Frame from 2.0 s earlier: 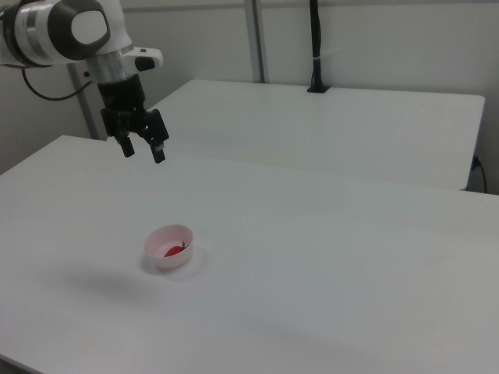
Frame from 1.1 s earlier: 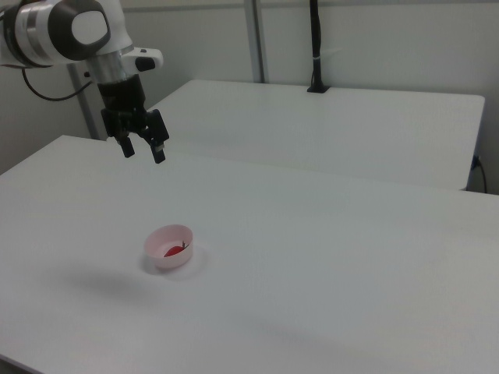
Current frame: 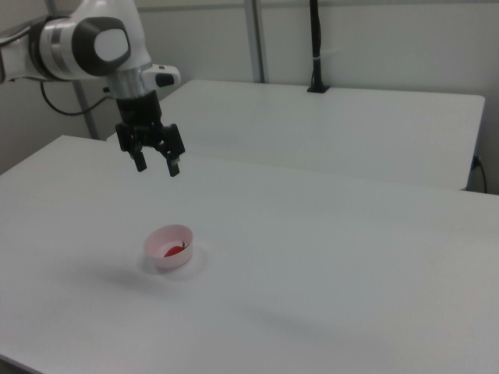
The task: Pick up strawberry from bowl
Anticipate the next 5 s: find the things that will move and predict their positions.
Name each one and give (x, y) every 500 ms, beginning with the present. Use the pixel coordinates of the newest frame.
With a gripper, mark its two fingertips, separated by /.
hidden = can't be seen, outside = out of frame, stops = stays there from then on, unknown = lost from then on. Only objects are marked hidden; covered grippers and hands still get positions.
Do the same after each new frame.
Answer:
gripper: (173, 174)/(143, 170) (181, 197)/(159, 193) (177, 218)/(160, 216) (179, 223)/(158, 224) (180, 233)/(158, 238) (184, 238)/(162, 245) (185, 245)/(163, 252) (180, 250)/(166, 254) (178, 249)/(170, 252) (179, 240)/(170, 244) (184, 241)/(161, 249)

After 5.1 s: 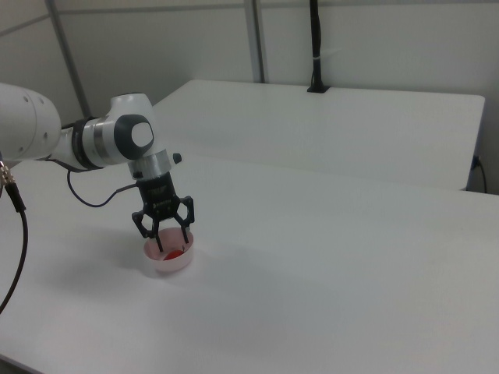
gripper: (184, 242)/(161, 250) (184, 246)/(162, 254) (182, 250)/(165, 256) (177, 249)/(172, 251) (179, 239)/(166, 244) (181, 243)/(162, 249) (185, 252)/(166, 259) (183, 253)/(172, 257) (183, 252)/(173, 256) (183, 241)/(172, 245) (187, 240)/(165, 246)

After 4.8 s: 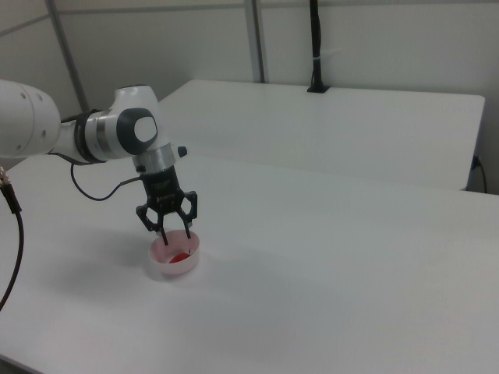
red strawberry: (181, 259) (184, 258) (187, 258) (189, 257) (190, 258) (191, 258) (194, 258) stops
pink bowl: (175, 252) (178, 252) (182, 252) (186, 252) stops
gripper: (186, 237)/(167, 243) (188, 245)/(165, 252) (198, 251)/(171, 260) (197, 254)/(178, 261) (196, 252)/(179, 258) (191, 246)/(182, 249) (199, 243)/(172, 253) (197, 248)/(169, 253) (196, 250)/(171, 249) (193, 250)/(175, 243) (196, 253)/(182, 245)

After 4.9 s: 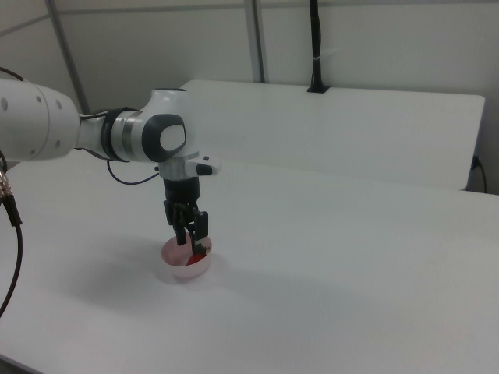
red strawberry: (196, 258) (195, 258) (193, 258) (193, 257) (192, 247) (211, 242) (249, 249) (277, 258) (294, 265) stops
gripper: (196, 252)/(181, 245) (198, 258)/(185, 250) (200, 266)/(186, 256) (199, 265)/(190, 258) (199, 253)/(190, 247) (204, 234)/(192, 230) (255, 245)/(241, 242) (287, 261)/(270, 256) (291, 244)/(261, 237) (234, 197)/(204, 194) (196, 171)/(166, 168)

